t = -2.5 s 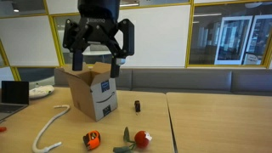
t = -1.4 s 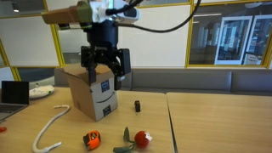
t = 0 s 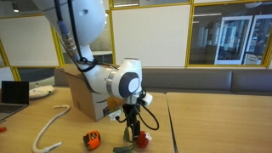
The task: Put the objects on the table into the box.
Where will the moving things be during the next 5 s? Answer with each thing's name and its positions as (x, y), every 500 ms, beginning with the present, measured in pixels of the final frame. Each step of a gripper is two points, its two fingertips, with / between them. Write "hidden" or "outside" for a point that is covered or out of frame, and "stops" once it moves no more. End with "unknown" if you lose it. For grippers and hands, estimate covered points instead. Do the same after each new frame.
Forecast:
red plush radish with green leaves: (134, 141) (134, 141) (134, 141) (134, 140) (135, 123) (123, 94) (100, 64) (75, 56) (82, 71) (88, 75) (91, 78)
gripper: (135, 140)/(129, 128) (143, 144)/(137, 132) (146, 150)/(140, 140) (146, 145)/(144, 141) (147, 122)/(145, 121) (137, 86)/(136, 86) (109, 55)/(107, 55) (83, 47)/(82, 47) (91, 66)/(90, 66) (98, 75)/(94, 74) (102, 75)/(92, 74)

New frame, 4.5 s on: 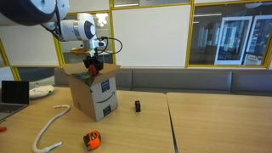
gripper: (98, 75)/(94, 74) (102, 75)/(92, 74) (105, 70)/(94, 71) (109, 47)/(97, 49) (99, 50)/(89, 51) (87, 83)/(80, 81) (85, 123)/(79, 114) (84, 138)/(79, 126) (88, 139)/(82, 127) (91, 139)/(86, 128) (91, 143)/(86, 131)

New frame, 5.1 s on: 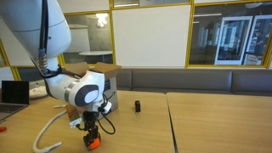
orange tape measure: (92, 140) (92, 140) (92, 140) (92, 141) (95, 132) (101, 116) (107, 99) (95, 72) (83, 48) (86, 58) (90, 71)
gripper: (91, 143)/(86, 131) (93, 144)/(88, 133) (94, 145)/(89, 134) (94, 146)/(89, 135) (94, 146)/(89, 136) (101, 135)/(96, 125) (110, 105)/(103, 100) (102, 68)/(95, 67) (85, 47)/(77, 48) (91, 58)/(81, 59) (97, 73)/(87, 73)

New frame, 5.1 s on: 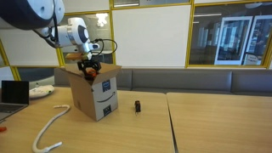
gripper: (98, 76)/(88, 76) (102, 79)/(91, 79) (106, 68)/(94, 69) (112, 55)/(100, 57) (132, 75)/(118, 73) (140, 93)/(127, 90) (138, 95)/(124, 94) (137, 95)/(124, 95) (138, 100)/(126, 101) (138, 103)/(127, 104) (140, 104)/(129, 108)

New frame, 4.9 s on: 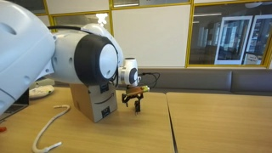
small black tape measure: (137, 106) (137, 106) (137, 106) (137, 106) (137, 106) (137, 106) (137, 106) (139, 105) (139, 99) (136, 86) (124, 66)
gripper: (139, 104)/(128, 107) (143, 106)/(133, 112) (145, 105)/(137, 112) (144, 102)/(135, 109) (141, 101)/(132, 107) (141, 104)/(133, 109) (139, 106)/(135, 108) (141, 105)/(137, 108) (141, 99)/(137, 101) (140, 87)/(135, 89) (129, 65)/(124, 68)

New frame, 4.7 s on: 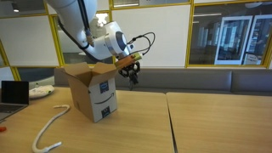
small black tape measure: (134, 79) (115, 57) (93, 50) (87, 65) (89, 79) hidden hidden hidden hidden hidden hidden
gripper: (137, 78)/(132, 80) (118, 55)/(114, 59) (96, 48)/(90, 51) (92, 66)/(86, 68) (95, 80)/(88, 82) (101, 81)/(87, 83) (105, 72)/(92, 76) (91, 60)/(76, 65) (62, 73)/(43, 78) (53, 90)/(33, 95) (47, 109)/(27, 114)

